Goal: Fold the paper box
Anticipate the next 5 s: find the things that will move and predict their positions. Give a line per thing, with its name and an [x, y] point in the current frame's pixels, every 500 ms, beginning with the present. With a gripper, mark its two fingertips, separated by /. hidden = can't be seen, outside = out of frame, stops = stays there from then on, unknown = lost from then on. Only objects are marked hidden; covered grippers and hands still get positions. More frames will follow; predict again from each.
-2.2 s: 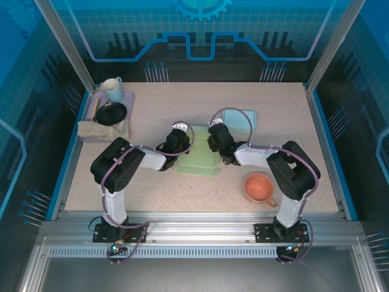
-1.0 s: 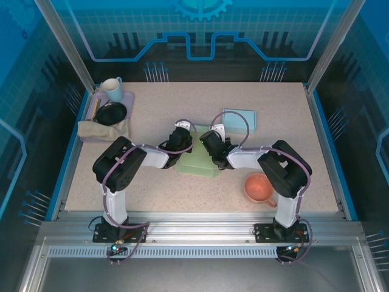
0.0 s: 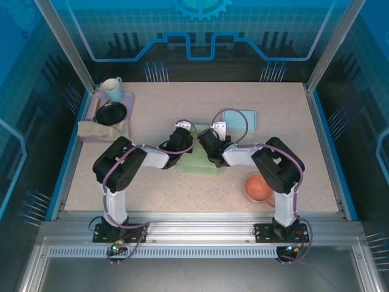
green paper box: [202, 150] [201, 150] [202, 149] [198, 153] [186, 164] [191, 160] stops
robot's left gripper: [185, 137]/[187, 137] [184, 136]/[186, 136] [188, 131]/[189, 131] [199, 124]/[199, 125] [189, 144]/[189, 145] [198, 146]/[195, 152] [198, 141]/[196, 148] [205, 131]/[206, 139] [177, 127]/[187, 133] [167, 164]/[178, 166] [171, 165]/[178, 166]
robot's right gripper: [219, 137]/[227, 137] [212, 136]/[227, 136] [244, 149]/[262, 149] [264, 159]/[281, 160] [262, 161]/[278, 162] [260, 162]/[276, 162] [259, 161]/[277, 162] [253, 162]/[272, 161] [239, 165]/[257, 162] [232, 169]/[249, 165] [229, 170]/[246, 166]

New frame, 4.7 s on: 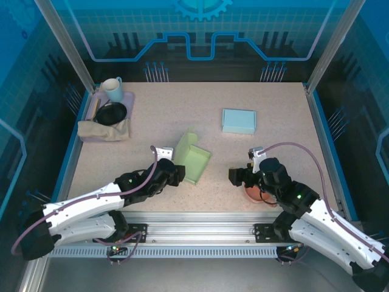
green paper box: [190, 159] [194, 161] [203, 159] [206, 148] [203, 153] [203, 153] [202, 155] [205, 155] [201, 155] [199, 157] [197, 161]
robot's left gripper: [171, 166]/[182, 167] [172, 164]/[173, 164] [180, 152]/[180, 153] [190, 133]/[190, 133] [186, 139]/[186, 139] [185, 138]/[185, 138] [186, 139]/[186, 139] [187, 140]/[187, 140] [186, 138]/[187, 139] [154, 129]/[170, 129] [162, 130]/[179, 121]
robot's right gripper: [231, 169]/[247, 165] [229, 170]/[246, 166] [225, 160]/[244, 156] [247, 138]/[266, 134] [231, 144]/[240, 133] [225, 148]/[230, 138] [222, 151]/[226, 141] [220, 153]/[222, 145] [218, 150]/[219, 148] [213, 150]/[213, 150] [210, 153]/[210, 152]

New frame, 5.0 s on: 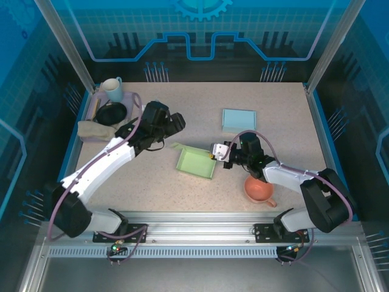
robot's left gripper: [162, 130]/[179, 122] [170, 143]/[186, 135] [179, 145]/[193, 138] [175, 154]/[186, 149] [175, 151]/[186, 145] [171, 145]/[188, 138] [178, 145]/[193, 137] [184, 146]/[195, 139] [182, 153]/[192, 148] [177, 155]/[188, 149] [173, 160]/[185, 155]
robot's right gripper: [210, 153]/[210, 152] [209, 152]/[210, 152] [209, 152]/[210, 150] [210, 158]/[211, 150] [209, 153]/[210, 150] [209, 150]/[210, 150] [210, 149]/[210, 149] [210, 150]/[210, 149] [210, 157]/[211, 148] [210, 156]/[214, 140] [212, 143]/[224, 136]

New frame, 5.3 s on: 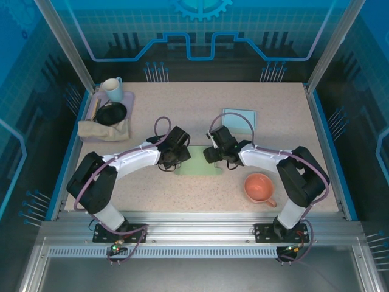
robot's left gripper: [172, 162]/[184, 156] [165, 159]/[177, 152] [167, 156]/[186, 148] [172, 163]/[191, 156] [175, 162]/[193, 154] [167, 161]/[187, 153] [171, 164]/[187, 151] [172, 167]/[188, 153] stops
robot's right gripper: [209, 154]/[222, 148] [207, 149]/[219, 146] [203, 150]/[214, 148] stops

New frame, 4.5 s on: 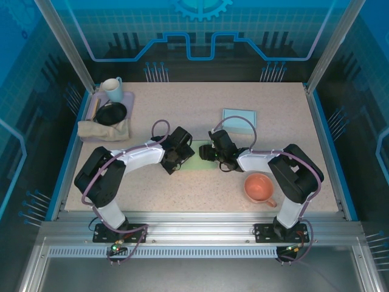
robot's right gripper: [202, 150]/[213, 149] [202, 150]/[213, 149] [203, 159]/[214, 157] [203, 161]/[213, 159] [202, 163]/[212, 162] [203, 163]/[211, 162] [203, 163]/[211, 162] [203, 162]/[210, 161] [203, 165]/[211, 163] [202, 165]/[211, 162] [204, 160]/[212, 158]

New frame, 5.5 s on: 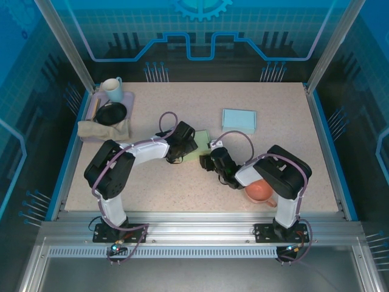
robot's left gripper: [176, 157]/[191, 148] [179, 158]/[195, 150] [175, 163]/[194, 156] [176, 123]/[195, 122] [188, 129]/[203, 129] [196, 135]/[209, 134] [190, 139]/[205, 136] [172, 148]/[188, 141] [176, 158]/[192, 152] [180, 159]/[196, 154] [177, 149]/[194, 143]
robot's right gripper: [203, 155]/[212, 153] [204, 153]/[213, 151] [214, 151]/[222, 151] [215, 152]/[215, 152] [214, 152]/[214, 152] [214, 152]/[214, 152] [215, 151]/[215, 151] [217, 155]/[217, 155] [203, 172]/[203, 172] [200, 172]/[200, 172] [196, 169]/[197, 170]

